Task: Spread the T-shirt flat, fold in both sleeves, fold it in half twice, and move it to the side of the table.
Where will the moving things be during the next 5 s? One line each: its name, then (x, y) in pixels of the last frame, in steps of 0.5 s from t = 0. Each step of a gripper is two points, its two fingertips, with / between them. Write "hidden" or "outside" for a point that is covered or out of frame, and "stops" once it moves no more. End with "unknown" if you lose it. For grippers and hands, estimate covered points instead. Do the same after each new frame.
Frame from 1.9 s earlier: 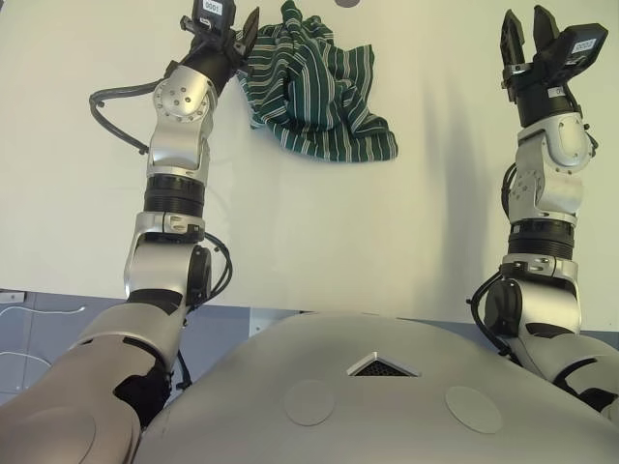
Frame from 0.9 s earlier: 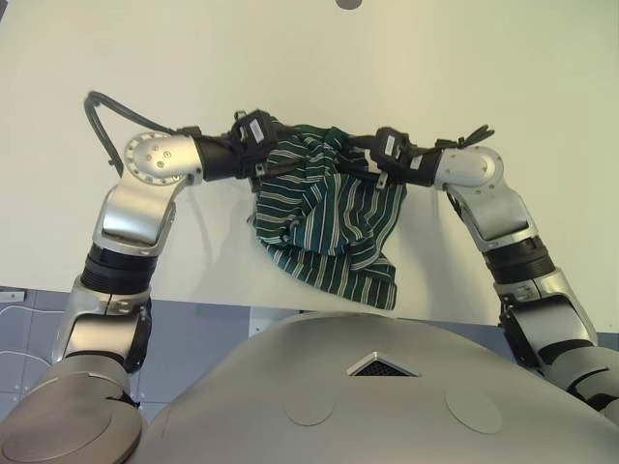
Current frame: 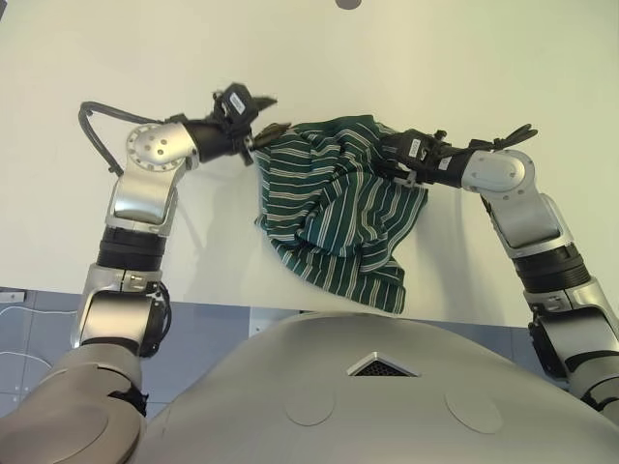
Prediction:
green striped T-shirt: (337, 208) (335, 207) (335, 206) (335, 205) (335, 203) (337, 185) (341, 141) (329, 64) (353, 14) (365, 68) (357, 147)
left gripper: (278, 101)/(291, 124) (259, 99)/(273, 120) (250, 112)/(261, 127) (249, 125)/(257, 136) (247, 120)/(255, 130) (248, 114)/(251, 119) (230, 76)/(233, 80) outside outside (269, 129)/(271, 135) (271, 190)/(268, 200)
right gripper: (378, 141)/(371, 164) (395, 126)/(386, 153) (404, 118)/(395, 146) (408, 112)/(397, 136) (412, 110)/(399, 130) (420, 98)/(411, 114) (452, 33)/(447, 41) outside outside (518, 36)/(516, 47) (485, 141)/(482, 156)

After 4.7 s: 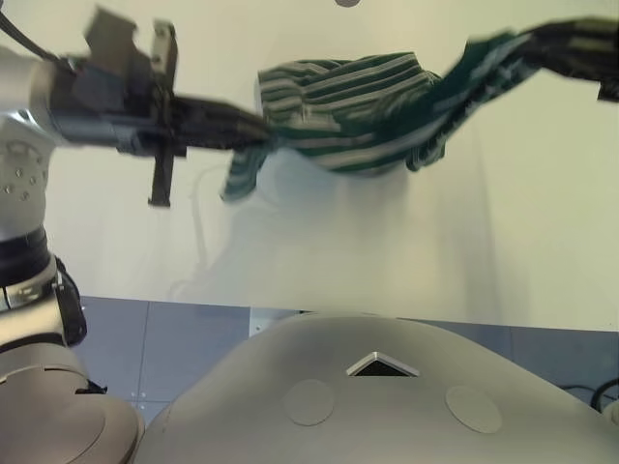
green striped T-shirt: (360, 114) (355, 169) (354, 193) (355, 195) (356, 197) (356, 203) (356, 216) (357, 229) (357, 232) (358, 229) (362, 213)
left gripper: (269, 129)/(271, 135) (272, 231)/(267, 243) (278, 218)/(273, 235) (287, 128)/(285, 150) (308, 94)/(311, 116) (323, 103)/(329, 121) (317, 123)/(321, 137) (311, 142)/(313, 153) (310, 145)/(310, 156) (312, 153)/(311, 163) (317, 190)/(318, 193)
right gripper: (518, 36)/(516, 47) (462, 212)/(459, 228) (434, 225)/(427, 244) (423, 130)/(413, 150) (411, 86)/(395, 103) (399, 93)/(381, 106) (387, 124)/(376, 135) (376, 156)/(371, 165) (372, 165)/(368, 174) (373, 167)/(369, 176) (384, 163)/(380, 171)

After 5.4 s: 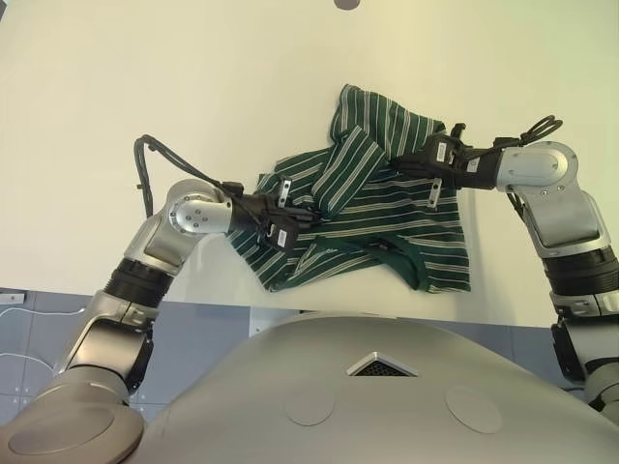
green striped T-shirt: (366, 201) (359, 198) (359, 198) (357, 188) (358, 180) (338, 144) (323, 122) (322, 129) (322, 133) (325, 136) (341, 145)
left gripper: (321, 220)/(323, 217) (280, 151)/(275, 188) (309, 177)/(310, 187) (285, 86)/(286, 91) (277, 49)/(278, 53) (241, 20)/(246, 29) (252, 70)/(258, 97) (281, 147)/(283, 182) (293, 173)/(291, 208) (298, 177)/(295, 212) (295, 185)/(301, 217)
right gripper: (393, 160)/(390, 166) (393, 141)/(389, 161) (389, 136)/(386, 161) (421, 75)/(410, 93) (419, 52)/(412, 63) (424, 50)/(416, 64) (434, 147)/(425, 165) (438, 219)/(421, 240) (435, 188)/(409, 217) (439, 174)/(409, 206) (575, 94)/(541, 128)

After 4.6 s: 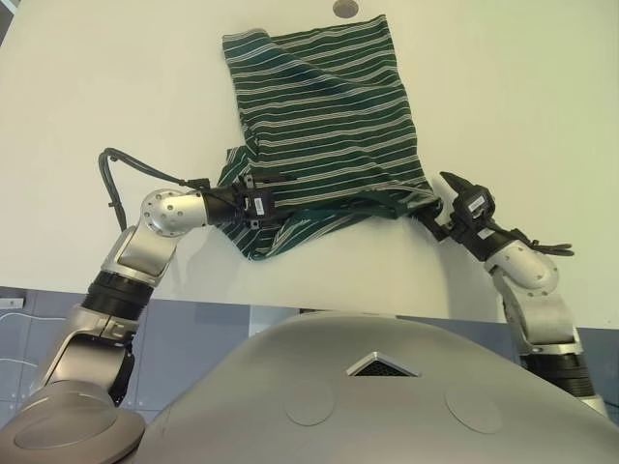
green striped T-shirt: (326, 136) (344, 147) (344, 164) (344, 175) (344, 175) (345, 175) (346, 174) (343, 174) stops
left gripper: (299, 178)/(295, 213) (294, 187)/(303, 218) (208, 188)/(225, 209) (182, 200)/(203, 208) (213, 206)/(224, 211) (243, 205)/(248, 208) (278, 218)/(283, 226) (265, 216)/(276, 247) (243, 205)/(251, 252) (233, 196)/(241, 243) (240, 206)/(245, 252)
right gripper: (440, 173)/(409, 206) (608, 74)/(574, 108) (504, 162)/(477, 193) (483, 180)/(450, 205) (510, 212)/(490, 213) (482, 215)/(477, 217) (456, 206)/(450, 209) (415, 211)/(405, 220) (470, 161)/(447, 181) (436, 159)/(418, 181) (416, 149)/(396, 172)

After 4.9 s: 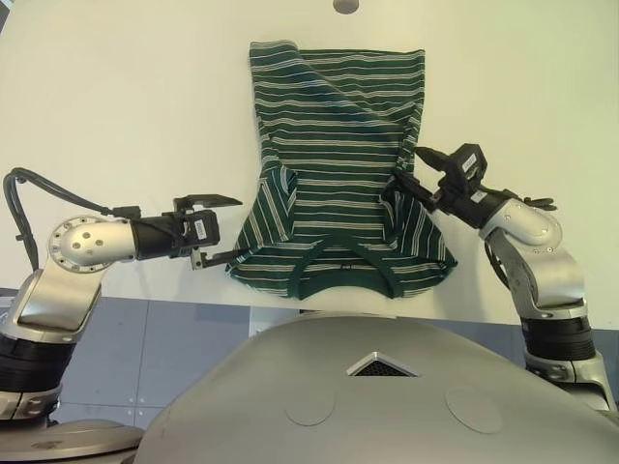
green striped T-shirt: (340, 174) (340, 174) (340, 174) (340, 174) (338, 172) (348, 106) (343, 96) (338, 99) (343, 117) (386, 146) (386, 146)
left gripper: (243, 203)/(250, 249) (230, 216)/(228, 263) (236, 251)/(228, 290) (248, 259)/(249, 276) (244, 250)/(245, 255) (274, 62)/(275, 68) (246, 33)/(253, 37) (204, 0)/(232, 0) (232, 27)/(257, 34) (301, 148)/(304, 180) (337, 198)/(331, 221)
right gripper: (413, 148)/(393, 170) (429, 155)/(409, 182) (457, 235)/(455, 267) (440, 244)/(446, 273) (427, 259)/(431, 268) (467, 70)/(464, 83) (440, 32)/(434, 39) (400, 30)/(385, 33) (316, 154)/(315, 169) (449, 177)/(444, 203) (428, 214)/(421, 241)

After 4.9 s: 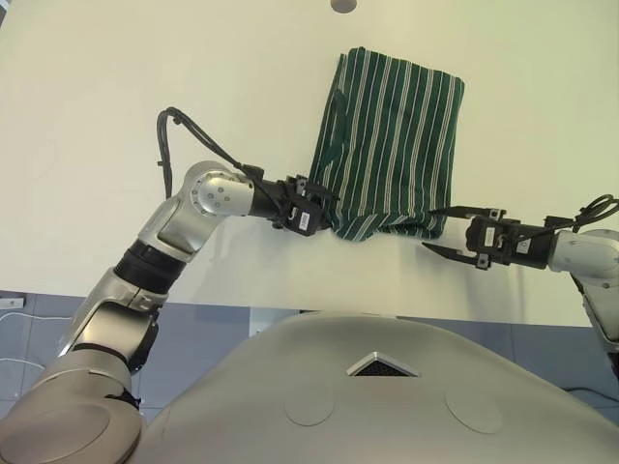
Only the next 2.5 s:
green striped T-shirt: (386, 146) (386, 144) (390, 111) (392, 93) (437, 92) (569, 117)
left gripper: (339, 198)/(332, 225) (326, 197)/(326, 204) (347, 78)/(350, 83) (302, 13)/(322, 14) (249, 0)/(276, 0) (234, 0)/(264, 0)
right gripper: (428, 212)/(421, 243) (424, 222)/(422, 232) (461, 108)/(458, 117) (487, 23)/(466, 44) (474, 58)/(452, 75) (587, 40)/(556, 39)

